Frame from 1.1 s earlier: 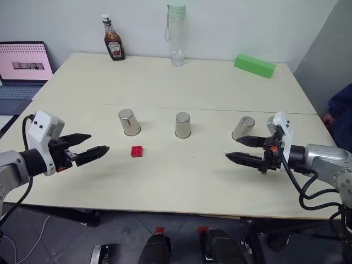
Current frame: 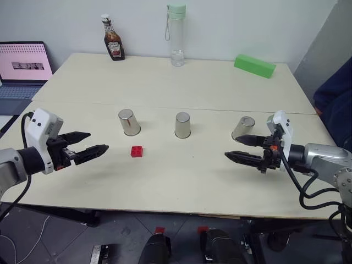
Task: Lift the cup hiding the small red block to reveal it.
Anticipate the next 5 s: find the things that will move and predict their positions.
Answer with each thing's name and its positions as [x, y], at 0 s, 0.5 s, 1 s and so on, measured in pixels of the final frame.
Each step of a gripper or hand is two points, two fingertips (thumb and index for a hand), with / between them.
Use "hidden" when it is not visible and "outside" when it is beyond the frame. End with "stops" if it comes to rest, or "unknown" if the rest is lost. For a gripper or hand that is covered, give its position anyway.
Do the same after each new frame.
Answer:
steel cup: [129, 122] [129, 122] [130, 122] [131, 124] [132, 125] [150, 127] [173, 129] [187, 130] [187, 130] [186, 130] [187, 125]
steel cup: [183, 125] [183, 125] [183, 125] [183, 125] [183, 125] [163, 126] [139, 127] [125, 128] stops
left gripper: [91, 134]/[109, 146] [89, 134]/[107, 145] [87, 133]/[106, 145] [88, 133]/[106, 144] [88, 132]/[106, 144] [87, 131]/[106, 143] [87, 130]/[105, 143] [95, 133]/[113, 147] [135, 149]/[151, 167] [141, 147]/[159, 164] [141, 145]/[158, 161]
right gripper: [235, 139]/[224, 153] [234, 138]/[223, 153] [233, 138]/[222, 153] [232, 138]/[222, 153] [232, 137]/[222, 152] [231, 138]/[221, 152] [231, 138]/[220, 152] [227, 138]/[215, 151] [209, 136]/[193, 146] [198, 128]/[183, 136] [196, 120]/[180, 128]
hand on the left: outside outside [147, 120]/[125, 109] [145, 127]/[125, 117] [143, 133]/[124, 124] outside outside [211, 131]/[195, 126] [286, 94]/[281, 90] outside outside
hand on the right: outside outside outside outside [325, 61]/[317, 58] [191, 93]/[177, 96] [147, 113]/[130, 117] [125, 125]/[105, 127] outside outside outside

